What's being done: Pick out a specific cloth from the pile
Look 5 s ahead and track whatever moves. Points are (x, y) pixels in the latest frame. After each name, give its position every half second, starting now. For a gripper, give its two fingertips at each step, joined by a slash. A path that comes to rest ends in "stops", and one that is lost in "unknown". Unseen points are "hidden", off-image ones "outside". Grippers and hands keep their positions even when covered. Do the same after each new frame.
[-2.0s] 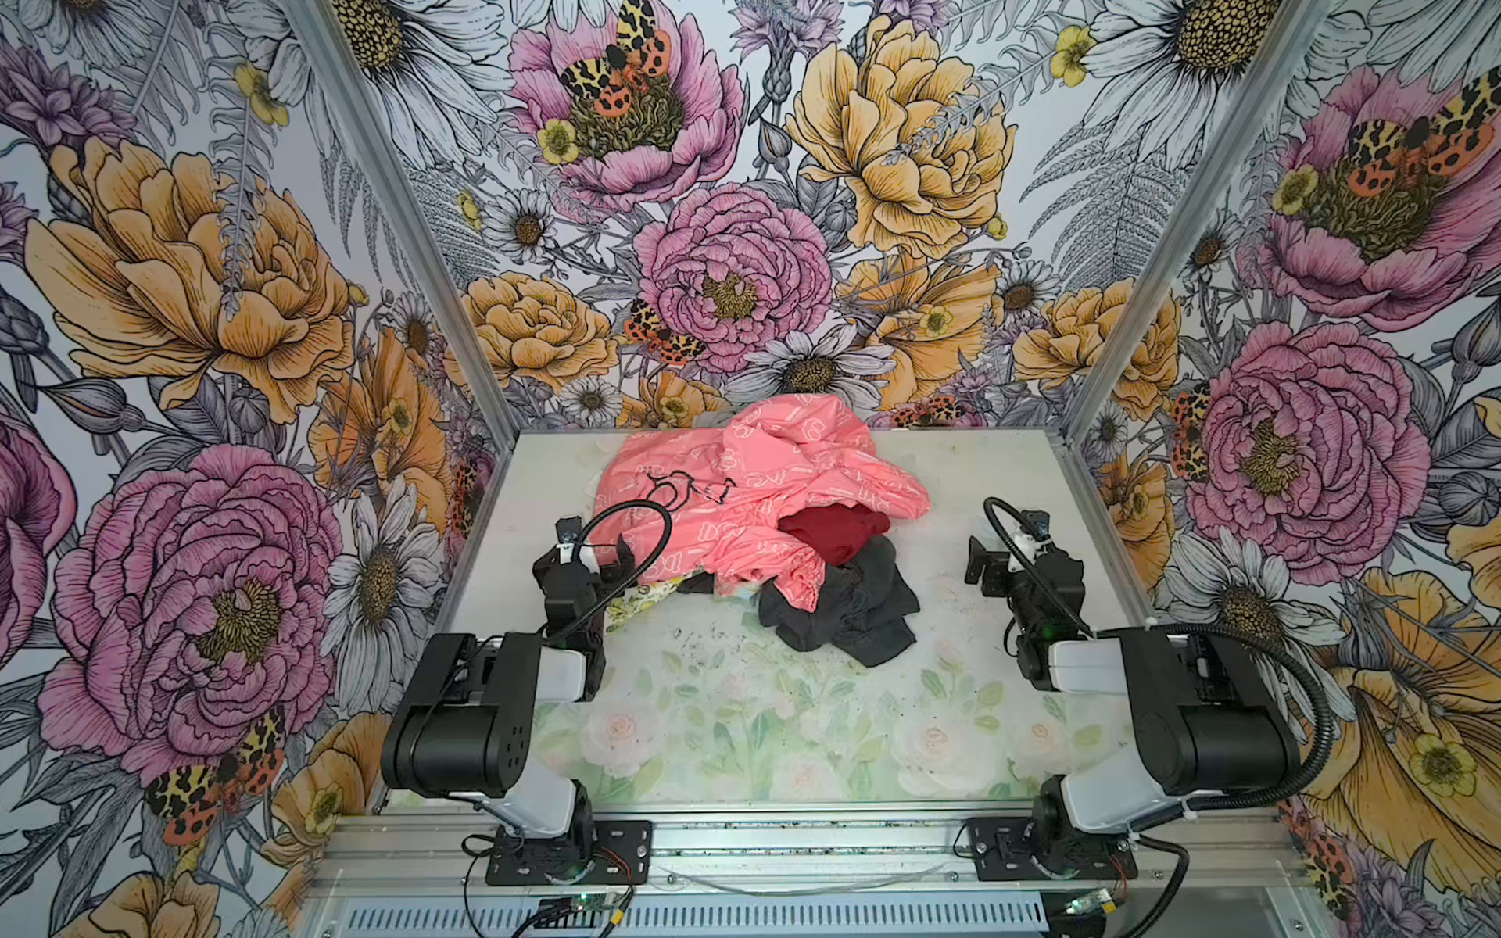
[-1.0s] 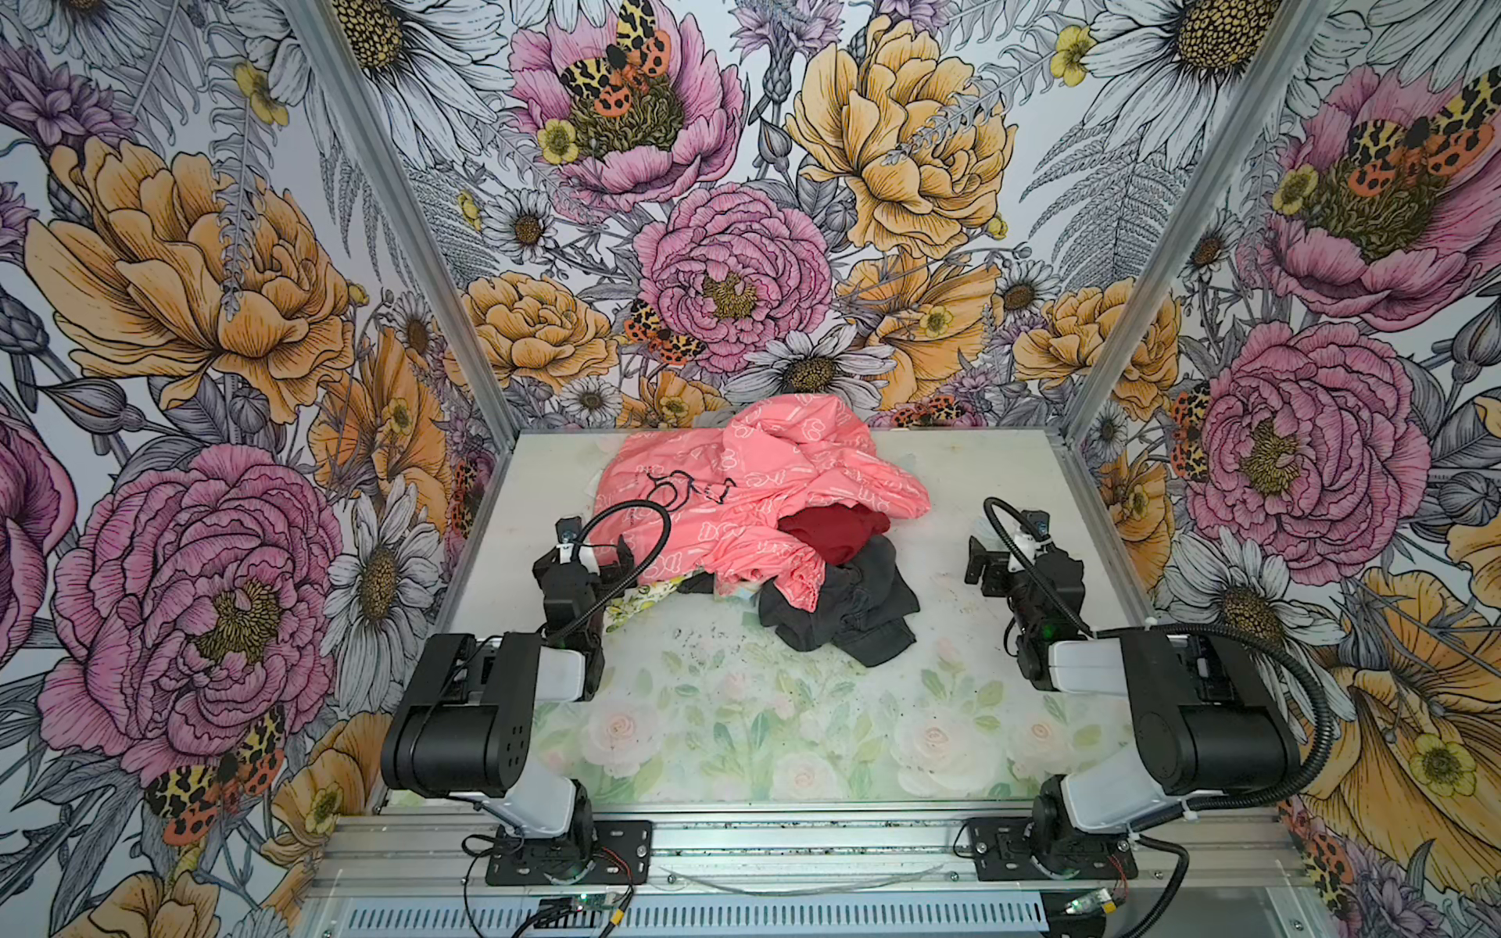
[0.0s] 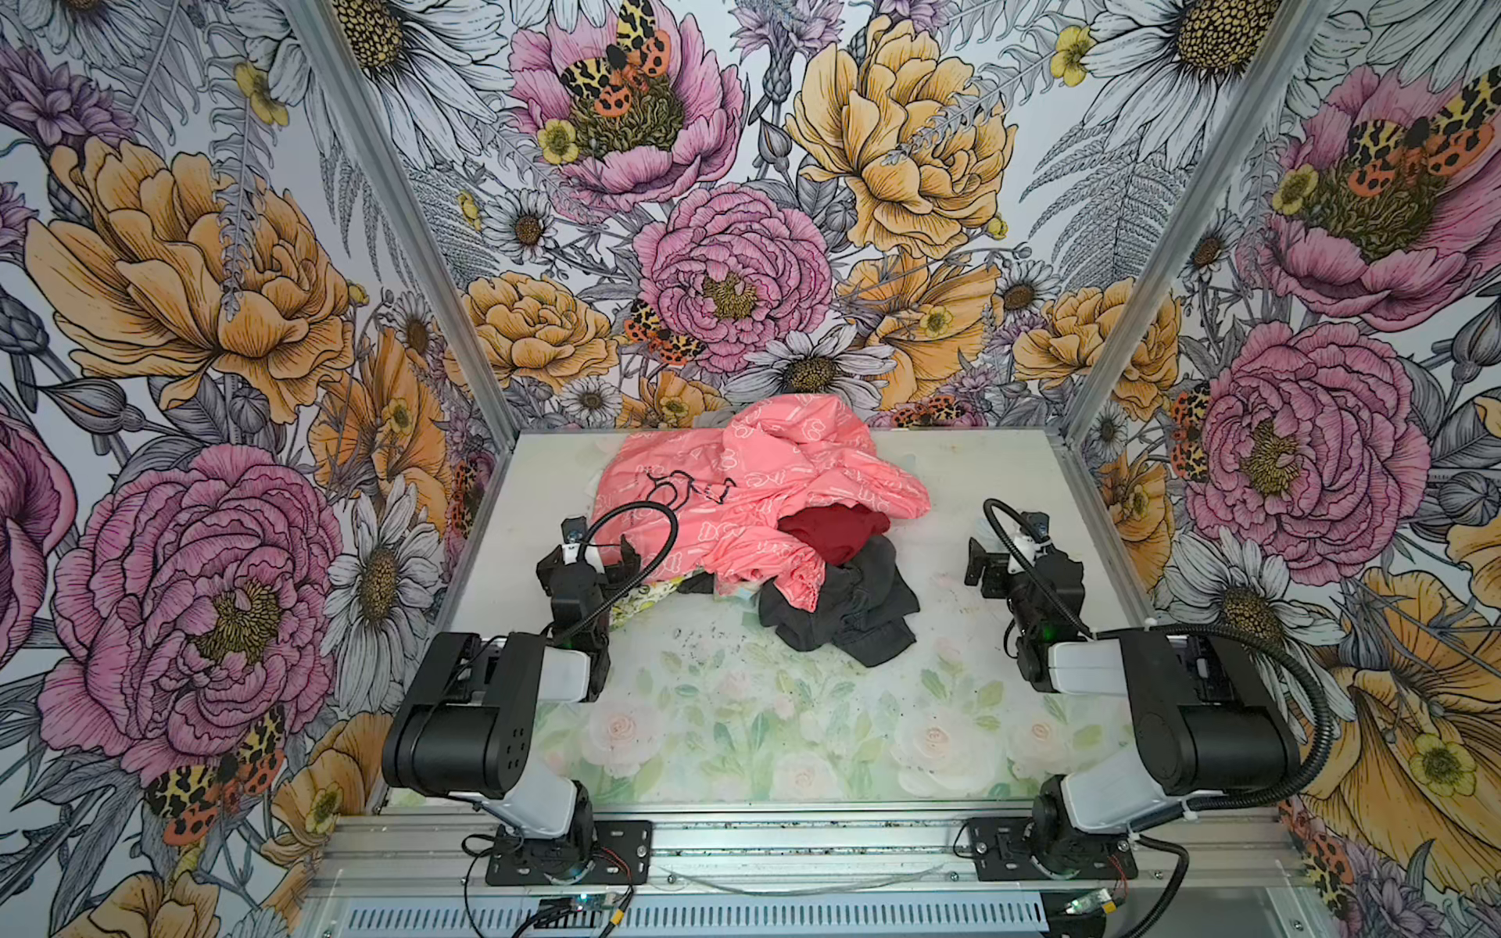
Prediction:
dark red cloth: (833, 528) (833, 528) (833, 528) (833, 528) (833, 528) (833, 528) (832, 525) (830, 521) (827, 493) (823, 459) (821, 441)
robot's left gripper: (564, 548)/(623, 539) (562, 545)/(622, 536) (551, 495)/(617, 485) (570, 491)/(630, 474) (676, 506)/(729, 504) (727, 524)/(779, 531) (727, 527)/(778, 532) (705, 519)/(756, 520) (679, 510)/(730, 506) (679, 513)/(729, 508) (691, 515)/(741, 513)
robot's right gripper: (972, 541)/(1030, 544) (973, 540)/(1033, 543) (974, 517)/(1038, 522) (943, 458)/(1007, 466) (863, 512)/(915, 509) (821, 534)/(864, 533) (813, 532)/(841, 532) (821, 520)/(823, 520) (812, 458)/(815, 458) (812, 381)/(814, 381) (815, 359)/(817, 359)

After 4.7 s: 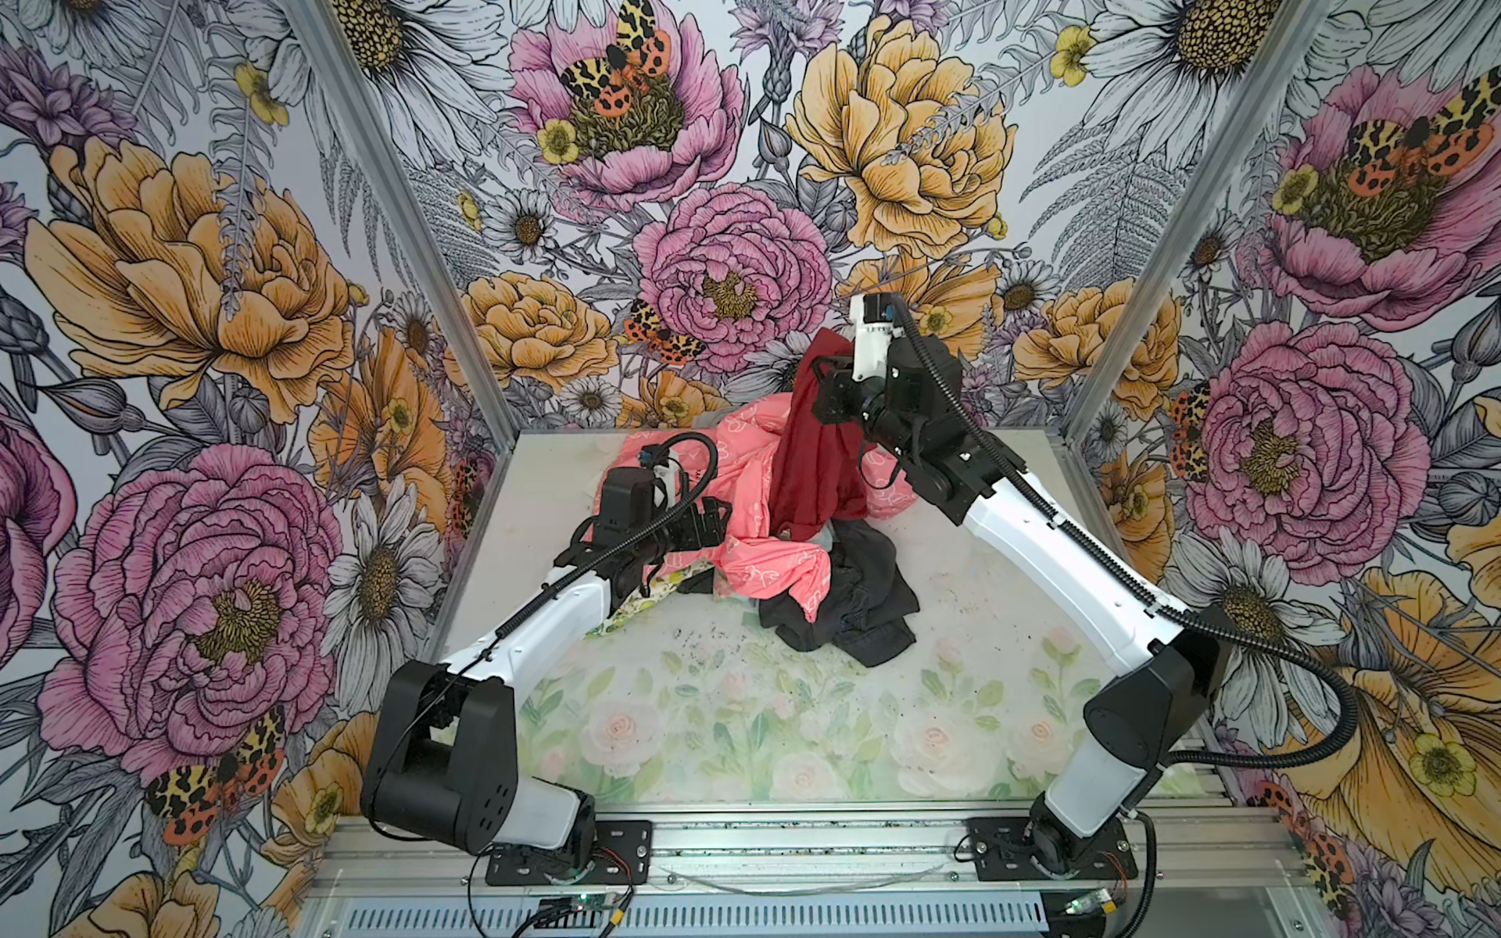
dark red cloth: (821, 446) (821, 437) (824, 437) (830, 443) (836, 449) (823, 453) (810, 454) (813, 447) (819, 436) (832, 437) (851, 414)
robot's left gripper: (679, 513)/(729, 508) (701, 518)/(752, 519) (746, 496)/(799, 514) (813, 449)/(830, 457) (810, 430)/(812, 431) (811, 387)/(813, 388) (807, 386)/(809, 387) (812, 389)/(815, 390) (802, 420)/(805, 422) (749, 456)/(794, 477) (719, 488)/(770, 509)
robot's right gripper: (814, 359)/(817, 359) (817, 355)/(819, 355) (824, 333)/(827, 333) (829, 341)/(831, 341) (880, 398)/(882, 398) (841, 435)/(866, 430) (808, 476)/(849, 446) (786, 467)/(835, 435) (814, 425)/(821, 422) (835, 428)/(844, 426) (843, 412)/(851, 410)

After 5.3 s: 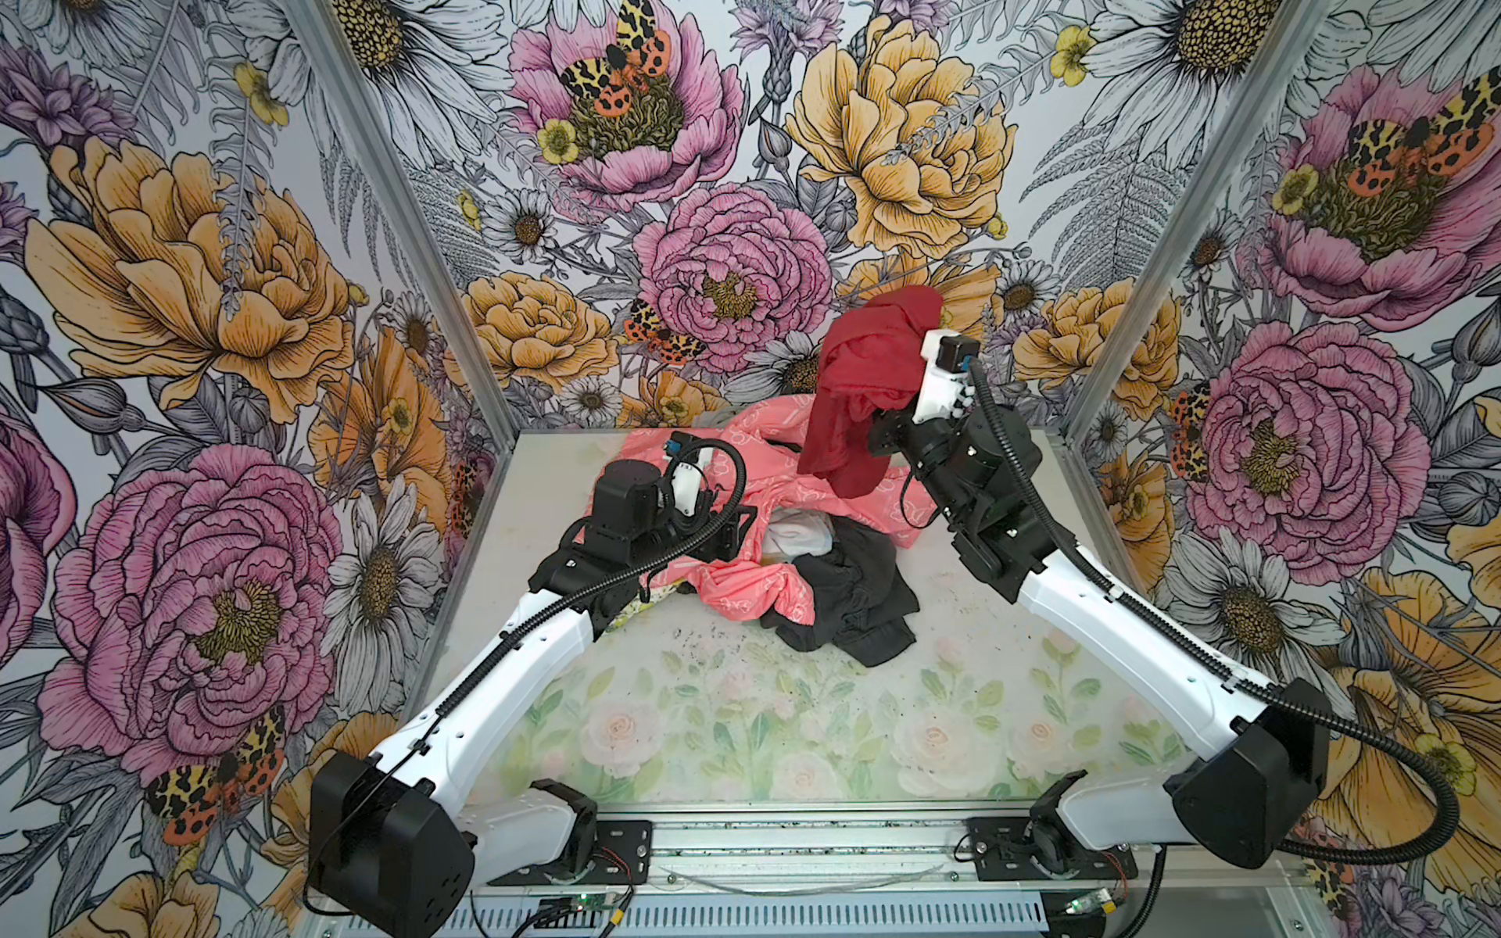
dark red cloth: (868, 378) (976, 347) (1049, 369) (1042, 408) (1021, 424) (1018, 422) (1019, 452) (1012, 485) stops
robot's left gripper: (707, 497)/(756, 513) (737, 504)/(783, 518) (764, 520)/(809, 539) (776, 528)/(818, 553) (784, 531)/(826, 562) (785, 532)/(827, 563) (784, 536)/(826, 568) (771, 522)/(813, 550) (756, 513)/(799, 536) stops
robot's right gripper: (873, 368)/(882, 368) (982, 334)/(991, 335) (1080, 341)/(1089, 344) (1049, 394)/(1057, 396) (1030, 404)/(1038, 406) (1033, 386)/(1041, 387) (1032, 438)/(1039, 440) (1023, 470)/(1030, 471) (1015, 475)/(1022, 475) stops

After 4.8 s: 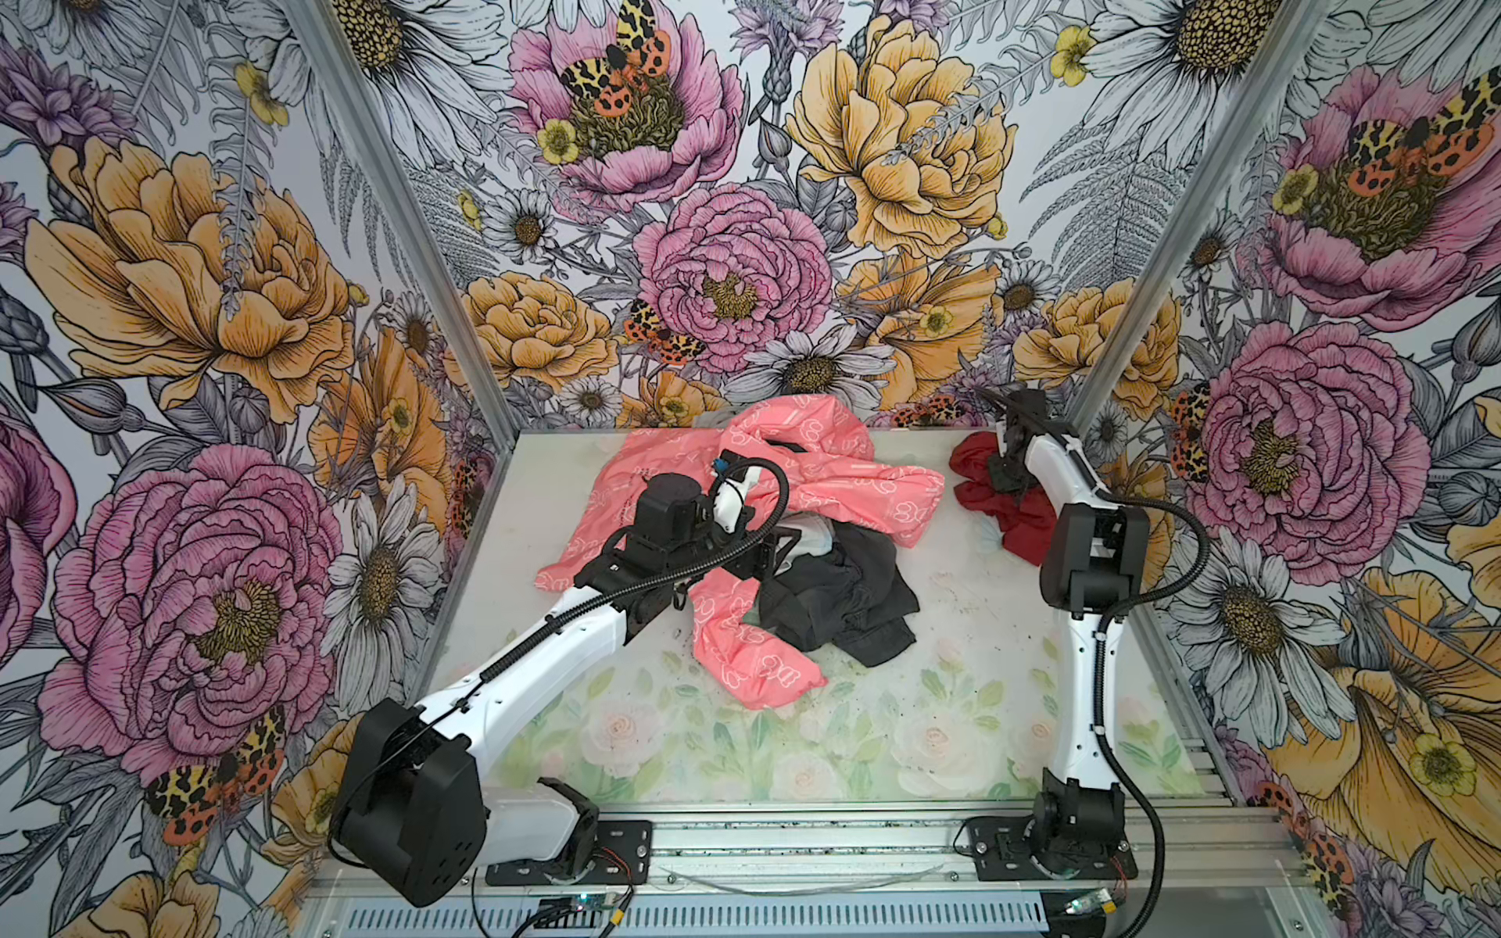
robot's left gripper: (755, 512)/(798, 534) (749, 508)/(793, 530) (732, 498)/(777, 519) (708, 489)/(756, 506) (617, 476)/(674, 474) (581, 485)/(642, 475) (576, 512)/(637, 501) (556, 537)/(617, 525) stops
robot's right gripper: (1016, 483)/(1023, 481) (1006, 480)/(1037, 473) (997, 464)/(1040, 454) (987, 442)/(1042, 434) (981, 391)/(1039, 388) (974, 397)/(1036, 398) (1006, 463)/(1076, 467) (1003, 536)/(1070, 543) (988, 558)/(1051, 565) (981, 534)/(1041, 539) (979, 537)/(1039, 542)

